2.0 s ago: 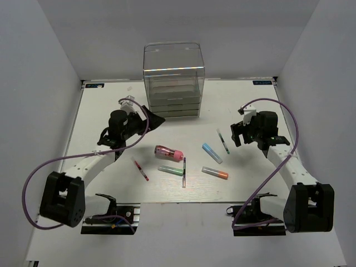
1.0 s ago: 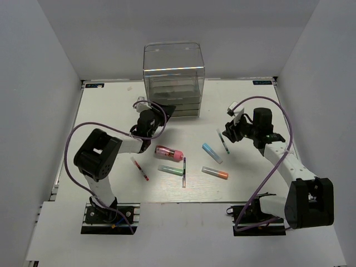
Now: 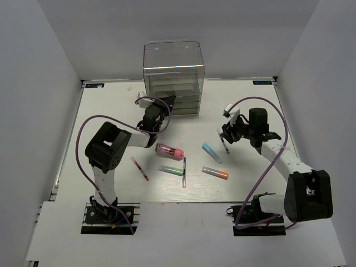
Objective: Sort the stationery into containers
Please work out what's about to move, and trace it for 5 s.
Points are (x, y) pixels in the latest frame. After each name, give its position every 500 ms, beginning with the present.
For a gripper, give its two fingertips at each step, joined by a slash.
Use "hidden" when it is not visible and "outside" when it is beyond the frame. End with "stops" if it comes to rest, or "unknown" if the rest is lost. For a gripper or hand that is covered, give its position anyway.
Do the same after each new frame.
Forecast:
pink capped tube: (170, 151) (169, 153) (170, 152) (170, 152) (169, 153) (170, 152) (169, 153) (169, 153) (169, 150) (177, 132) (181, 112)
robot's left gripper: (173, 97)/(173, 96) (172, 97)/(172, 96) (170, 95)/(172, 94) (169, 94)/(173, 91) (168, 89)/(170, 86) stops
robot's right gripper: (221, 134)/(227, 127) (219, 135)/(225, 127) (218, 135)/(224, 127) (215, 137)/(220, 127) (203, 138)/(206, 127) (185, 156)/(184, 142) (177, 160)/(177, 146) (174, 158)/(175, 150) (174, 156)/(175, 148) (182, 138)/(184, 130) (188, 118)/(191, 109)

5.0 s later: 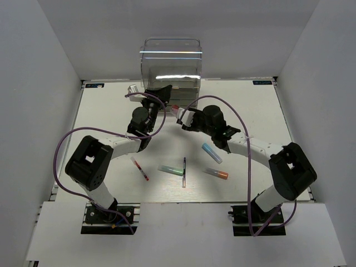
pink capped tube: (181, 114) (182, 93) (183, 88) (187, 84) (188, 82) (182, 82) (178, 82) (181, 82) (187, 81) (187, 81) (182, 81)
robot's left gripper: (167, 87)/(170, 85) (167, 87)/(170, 85) (167, 87)/(169, 84) (167, 87)/(170, 85) (167, 87)/(170, 85) (168, 93)/(171, 90) (168, 108)/(172, 103) (169, 109)/(173, 105) (167, 104)/(170, 100) (164, 102)/(167, 99) (166, 98)/(167, 98)
robot's right gripper: (188, 120)/(191, 111) (187, 100)/(190, 92) (183, 93)/(186, 85) (184, 96)/(188, 84) (188, 103)/(191, 90) (193, 125)/(195, 115) (196, 130)/(200, 121) (200, 130)/(204, 123) (202, 131)/(206, 125) stops

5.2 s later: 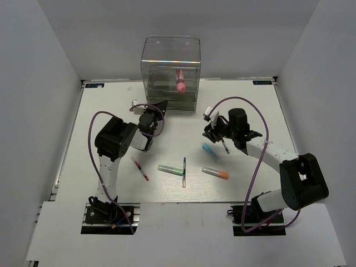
blue highlighter: (212, 153) (212, 153) (212, 153) (212, 152) (206, 138) (195, 114) (182, 106) (176, 109) stops
green highlighter: (171, 170) (171, 170) (171, 170) (171, 170) (171, 170) (171, 170) (171, 170) (171, 170) (171, 170) (175, 146) (178, 110)
robot's left gripper: (166, 102)/(166, 101) (165, 112)/(165, 111) (166, 116)/(168, 112) (164, 117)/(169, 111) (154, 133)/(163, 126) (151, 155)/(160, 143) (155, 167)/(164, 153) (160, 173)/(171, 161) (168, 175)/(171, 172) (175, 147)/(178, 144) (175, 109)/(177, 104)
robot's right gripper: (203, 134)/(207, 127) (204, 138)/(210, 129) (207, 149)/(212, 141) (206, 154)/(210, 146) (207, 154)/(208, 150) (188, 112)/(189, 107) (174, 102)/(175, 97) (176, 112)/(178, 101) (192, 124)/(200, 108) (207, 132)/(209, 130) (207, 148)/(211, 139)

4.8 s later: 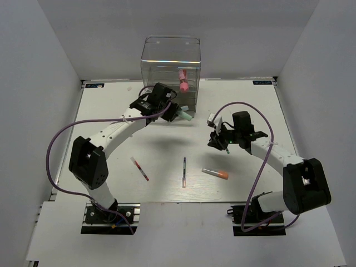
green highlighter: (180, 113) (175, 106) (169, 105) (166, 94) stops
orange highlighter: (215, 173) (215, 173) (215, 173) (215, 173) (215, 173) (215, 173) (214, 163) (207, 147) (193, 124) (184, 108) (179, 101)
robot's left gripper: (177, 114)/(179, 110) (172, 109)/(173, 105) (168, 107)/(170, 96) (165, 110)/(169, 97) (155, 132)/(163, 117) (142, 148)/(150, 133) (138, 158)/(147, 143) (136, 164)/(145, 149) (136, 164)/(145, 149) (135, 168)/(146, 154) (134, 170)/(145, 156)
robot's right gripper: (208, 144)/(209, 141) (208, 151)/(212, 139) (209, 157)/(213, 141) (210, 161)/(213, 145) (211, 167)/(214, 152) (210, 176)/(211, 162) (209, 169)/(210, 164) (199, 143)/(199, 138) (186, 125)/(186, 120) (176, 107)/(177, 103) (172, 105)/(174, 94)

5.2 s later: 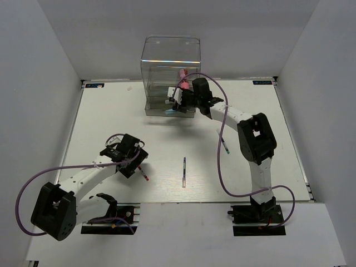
blue highlighter: (177, 110) (177, 110) (177, 110) hidden hidden (179, 98) stops
green highlighter: (165, 93) (165, 93) (165, 93) (165, 84) (165, 82) stops
orange highlighter: (178, 101) (177, 100) (177, 100) (177, 90) (177, 88) stops
robot's left gripper: (134, 171)/(145, 158) (134, 172)/(146, 160) (135, 169)/(147, 156) (135, 168)/(147, 156) (135, 168)/(147, 156) (136, 168)/(148, 156) (152, 151)/(153, 150) (169, 127)/(172, 122) (172, 112)/(175, 105) (172, 106)/(173, 102) (172, 103)/(173, 102)
robot's right gripper: (173, 106)/(174, 96) (181, 114)/(181, 113) (180, 124)/(180, 124) (179, 104)/(179, 104) (180, 102)/(180, 102) (180, 112)/(180, 112) (190, 123)/(190, 123) (204, 128)/(212, 117) (214, 130)/(214, 130) stops

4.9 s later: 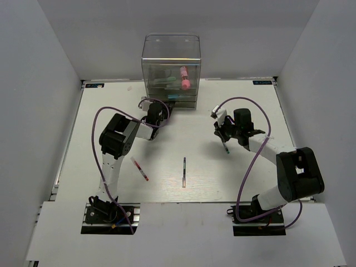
thin green pen: (223, 141) (223, 141) (223, 141) (223, 141) (224, 141) (224, 141) (224, 141) (219, 141) (192, 106) (177, 105) hidden
robot's left gripper: (172, 104)/(173, 102) (172, 103)/(172, 103) (174, 110)/(174, 110) (176, 117)/(178, 112) (171, 122)/(177, 116) (149, 138)/(161, 128) (137, 160)/(150, 148) (133, 165)/(145, 153) (132, 170)/(145, 159) (132, 173)/(145, 163) (135, 171)/(145, 164)
robot's right gripper: (215, 132)/(215, 132) (215, 133)/(215, 133) (213, 140)/(219, 134) (217, 143)/(222, 138) (221, 146)/(222, 145) (217, 146)/(223, 141) (223, 142)/(228, 138) (217, 141)/(218, 140) (192, 106)/(192, 105) (177, 104)/(177, 103) (175, 109)/(176, 102)

